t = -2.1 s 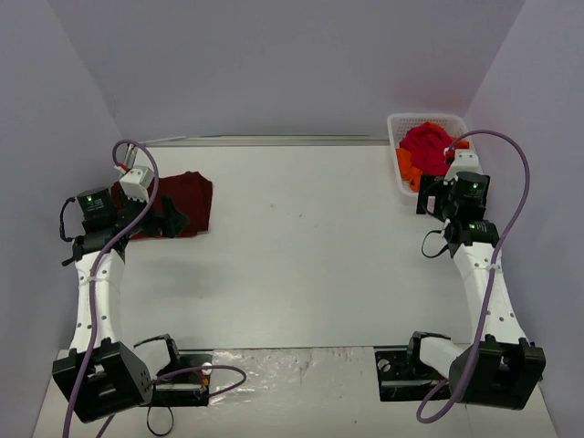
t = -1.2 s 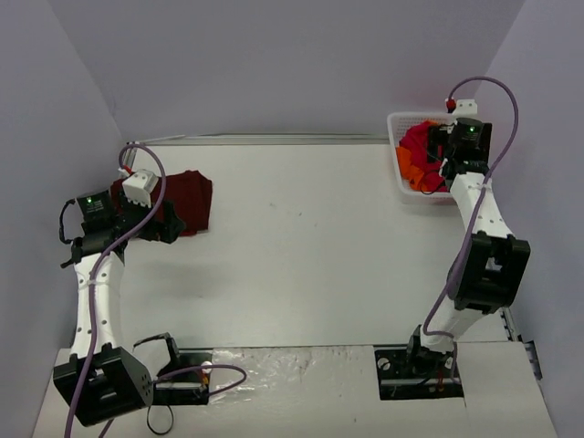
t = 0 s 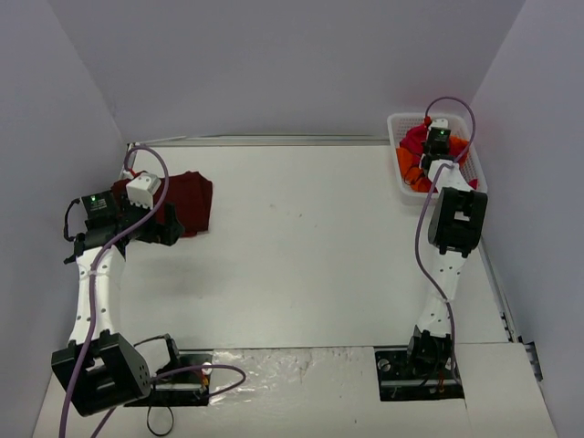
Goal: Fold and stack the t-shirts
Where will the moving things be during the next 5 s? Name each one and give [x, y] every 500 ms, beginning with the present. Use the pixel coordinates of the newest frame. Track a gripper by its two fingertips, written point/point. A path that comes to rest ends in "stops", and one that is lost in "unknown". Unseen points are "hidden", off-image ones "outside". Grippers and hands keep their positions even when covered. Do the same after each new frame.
crimson t-shirt: [432, 153] [429, 162] [429, 161] [428, 161] [423, 161] [403, 146] [359, 170] [298, 231] stops
right gripper: [425, 165]/[433, 166] [426, 171]/[431, 172] [428, 169]/[433, 170] [421, 168]/[427, 169] [419, 150]/[424, 151] [409, 114]/[414, 114] [361, 131]/[370, 137] [311, 183]/[329, 207] [315, 201]/[335, 226] [311, 242]/[332, 263] [306, 250]/[327, 266]

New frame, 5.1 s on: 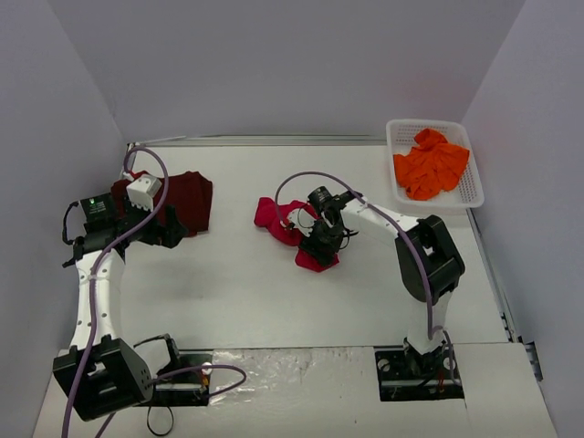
crimson t-shirt: [298, 231] [300, 230] [313, 205] [324, 217] [307, 218] [261, 253] [256, 259] [256, 259] [256, 259] [260, 256] [266, 249]
right gripper: [305, 249]/[326, 265] [323, 240]/[330, 246] [335, 163]/[340, 167] [359, 183]/[365, 188] [322, 179]/[329, 184] [234, 230]/[266, 243] [271, 219]/[299, 236] [287, 198]/[309, 218] [282, 210]/[303, 229] [287, 216]/[301, 229] [297, 216]/[304, 222]

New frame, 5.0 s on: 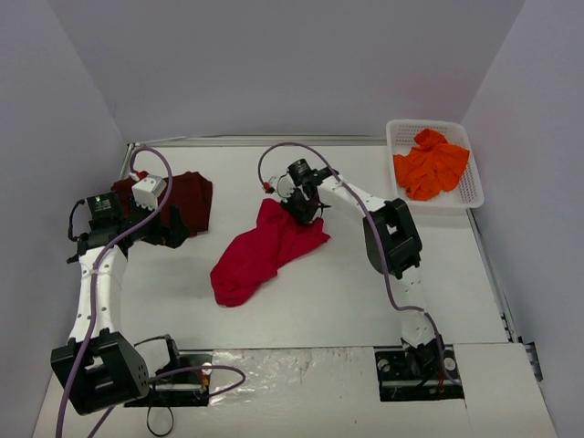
crimson t-shirt: [265, 250] [283, 235] [297, 223] [295, 227] [296, 229] [297, 229] [297, 229] [297, 230] [297, 229] [297, 232] [297, 237]
left gripper: [175, 247]/[190, 231] [207, 225]/[221, 215] [235, 206]/[249, 202] [247, 206]/[262, 202] [258, 202]/[272, 199] [266, 198]/[279, 198] [272, 201]/[284, 202] [278, 205]/[289, 206] [280, 210]/[288, 213] [261, 221]/[267, 224] [233, 231]/[239, 234]
right gripper: [297, 217]/[303, 223] [307, 206]/[313, 211] [316, 195]/[322, 201] [319, 192]/[326, 196] [327, 195]/[333, 200] [334, 201]/[340, 207] [336, 202]/[342, 208] [338, 204]/[344, 208] [342, 204]/[349, 209] [350, 209]/[357, 215] [357, 219]/[363, 225]

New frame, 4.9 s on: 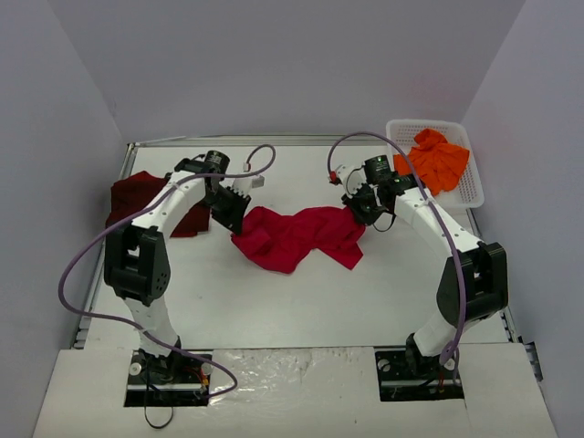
crimson t-shirt: [297, 236] [296, 238] [295, 238] [295, 238] [295, 238] [295, 238] [295, 238] [295, 237] [295, 237] [293, 237] [285, 235]
left gripper: [235, 232]/[240, 234] [227, 230]/[238, 234] [221, 234]/[235, 234] [216, 240]/[230, 234] [217, 243]/[231, 234] [227, 243]/[242, 236] [225, 242]/[238, 236] [225, 241]/[234, 237] [227, 239]/[234, 237] [225, 234]/[230, 233] [208, 219]/[213, 218]
right gripper: [357, 218]/[363, 224] [357, 223]/[364, 229] [357, 226]/[364, 231] [356, 227]/[363, 232] [356, 227]/[362, 233] [355, 228]/[361, 234] [355, 228]/[361, 233] [354, 227]/[360, 233] [354, 227]/[360, 233] [355, 226]/[363, 234] [359, 223]/[373, 237]

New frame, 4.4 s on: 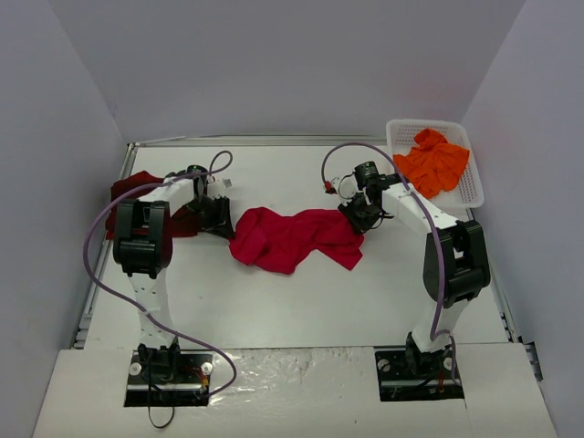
crimson t-shirt: [295, 237] [287, 235] [280, 233] [274, 233] [274, 238] [274, 238] [272, 235] [265, 224] [259, 224] [256, 242] [257, 243]
left gripper: [230, 238]/[235, 237] [213, 223]/[218, 222] [196, 208]/[201, 207] [184, 199]/[190, 198] [187, 204]/[192, 203] [188, 208]/[194, 207] [184, 208]/[190, 207] [167, 204]/[173, 204] [156, 204]/[163, 203] [165, 208]/[171, 207] [169, 209]/[174, 209]
right gripper: [354, 227]/[360, 233] [358, 224]/[370, 236] [362, 220]/[380, 239] [364, 210]/[383, 232] [356, 192]/[367, 215] [347, 205]/[353, 225] [354, 221]/[360, 227] [370, 219]/[381, 228] [380, 220]/[397, 230] [366, 217]/[377, 231] [345, 205]/[349, 230]

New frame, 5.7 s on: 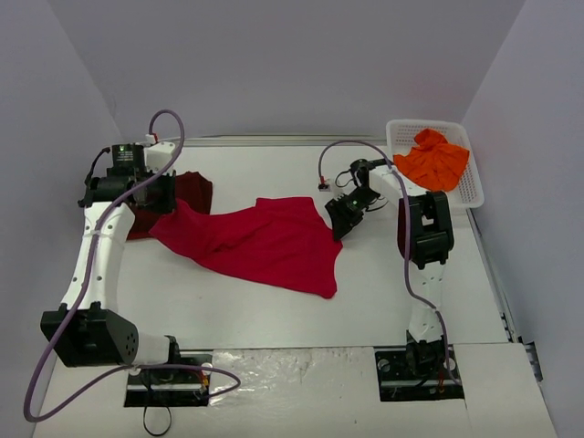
crimson t-shirt: [257, 244] [260, 233] [258, 171] [333, 240] [361, 249] [363, 250] [363, 251] [363, 251] [362, 251] [357, 250] [351, 248]
left gripper: [169, 213]/[174, 212] [167, 200]/[173, 199] [140, 186]/[146, 184] [145, 204]/[153, 202] [170, 211]/[182, 208] [209, 231]/[222, 231] [240, 249]/[252, 252] [243, 252]/[256, 255] [253, 250]/[263, 253] [250, 241]/[258, 244] [248, 233]/[252, 235]
right gripper: [331, 222]/[337, 240] [340, 206]/[343, 209] [385, 162]/[390, 166] [408, 161]/[413, 166] [403, 169]/[407, 172] [398, 176]/[403, 179] [394, 181]/[399, 185] stops

